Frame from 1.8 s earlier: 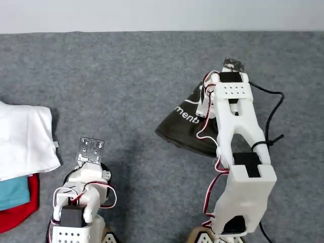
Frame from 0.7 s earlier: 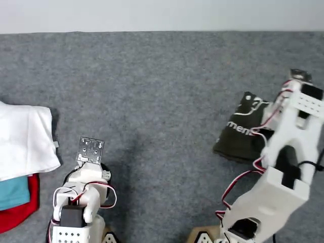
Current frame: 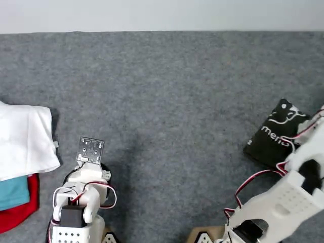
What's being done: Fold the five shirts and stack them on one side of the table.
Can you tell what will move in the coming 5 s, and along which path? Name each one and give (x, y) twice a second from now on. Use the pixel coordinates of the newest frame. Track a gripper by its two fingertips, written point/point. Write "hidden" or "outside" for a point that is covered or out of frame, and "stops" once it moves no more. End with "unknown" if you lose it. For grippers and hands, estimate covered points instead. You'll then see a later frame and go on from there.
black printed shirt: (291, 144) (299, 148) (299, 148) (302, 151) stops
right gripper: (312, 136)/(317, 139) (319, 143)/(323, 146) (319, 143)/(323, 146) outside outside outside outside outside outside (282, 139)/(292, 143) (274, 127)/(284, 129)

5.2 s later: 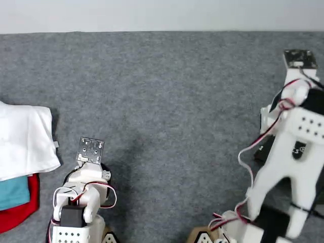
white printed shirt: (20, 140) (20, 140) (20, 140) (20, 140) (20, 140) (20, 140) (21, 140) (24, 139) (31, 134) (68, 128) (121, 124)
left gripper: (104, 168)/(98, 167) (105, 167)/(99, 166) (97, 160)/(91, 159) (82, 152)/(75, 151) (66, 150)/(57, 147) (59, 158)/(43, 151) (61, 165)/(40, 157) (61, 160)/(49, 155) (71, 134)/(65, 131) (113, 107)/(107, 103) (171, 86)/(166, 82)
right gripper: (271, 121)/(281, 123) (261, 144)/(271, 146) (256, 156)/(266, 158) stops

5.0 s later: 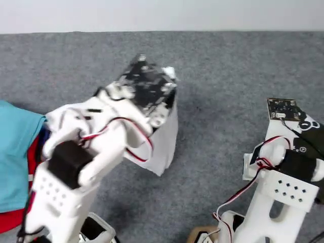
white printed shirt: (121, 124) (128, 133) (139, 135) (140, 135) (140, 135) (140, 135) (140, 135) (140, 135) (140, 135) (142, 137) (146, 139)
left gripper: (171, 86)/(166, 82) (196, 95)/(175, 80) (122, 104)/(101, 92) (62, 140)/(43, 131) (41, 153)/(22, 144) (26, 158)/(7, 150) (21, 161)/(2, 153) (18, 164)/(0, 155) (18, 164)/(0, 155) (20, 164)/(1, 155) (40, 169)/(22, 159)
right gripper: (256, 156)/(265, 158) (256, 156)/(265, 158) (256, 156)/(265, 158) (250, 159)/(260, 160) (214, 168)/(225, 162) (171, 179)/(182, 165) (158, 183)/(169, 167) (153, 184)/(164, 169) (161, 173)/(166, 166) (181, 163)/(185, 158) (200, 156)/(204, 152)

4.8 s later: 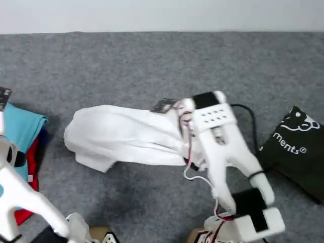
white printed shirt: (144, 138) (149, 140) (152, 141) (152, 139) (162, 142) (169, 144) (171, 144) (170, 138) (170, 136) (170, 138) (170, 139)
left gripper: (22, 165)/(3, 156) (68, 176)/(51, 163) (94, 171)/(87, 162) (114, 137)/(104, 129) (153, 124)/(139, 112) (134, 135)/(118, 123) (125, 168)/(113, 152) (123, 146)/(113, 136) (119, 136)/(105, 126) (114, 140)/(98, 128) (111, 152)/(93, 139)
right gripper: (194, 158)/(198, 153) (209, 154)/(213, 149) (218, 151)/(222, 147) (218, 151)/(222, 147) (233, 155)/(237, 151) (248, 156)/(253, 153) (251, 156)/(256, 153) stops

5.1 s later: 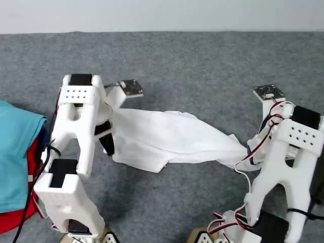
white printed shirt: (170, 139) (171, 139) (173, 140) (174, 139) (175, 139) (179, 141) (180, 141) (181, 141) (180, 138) (170, 128) (164, 120)
left gripper: (111, 155)/(93, 143) (119, 165)/(101, 151) (127, 162)/(111, 151) (121, 152)/(115, 148) (117, 150)/(109, 144) (119, 161)/(104, 150) (122, 163)/(110, 154) (125, 165)/(117, 159) (122, 157)/(117, 152) (98, 110)/(92, 104) (63, 71)/(58, 67)
right gripper: (251, 156)/(256, 153) (252, 156)/(257, 153) (252, 156)/(257, 153) (252, 156)/(257, 153) (253, 154)/(258, 151) (258, 144)/(263, 141) (255, 143)/(260, 140) (252, 142)/(257, 139) (249, 138)/(254, 134) (246, 117)/(252, 113) (261, 94)/(268, 89)

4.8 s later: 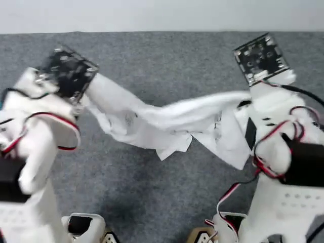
white printed shirt: (165, 123) (163, 116) (152, 124) (142, 140) (160, 138) (169, 127) (168, 122) (169, 132) (169, 141) (167, 147) (166, 153)
left gripper: (84, 81)/(77, 75) (33, 56)/(29, 55) (2, 41)/(0, 43) (2, 78)/(0, 81) (57, 57)/(51, 54) (87, 50)/(81, 46) (89, 41)/(83, 37) (97, 72)/(91, 67) (100, 113)/(95, 107) (100, 152)/(94, 146) (100, 191)/(94, 185)
right gripper: (244, 105)/(251, 101) (286, 78)/(294, 73) (310, 79)/(317, 74) (297, 105)/(304, 100) (256, 106)/(262, 102) (242, 84)/(248, 81) (234, 74)/(239, 70) (232, 89)/(237, 85) (234, 107)/(239, 103) (238, 122)/(243, 119) (241, 138)/(247, 134)

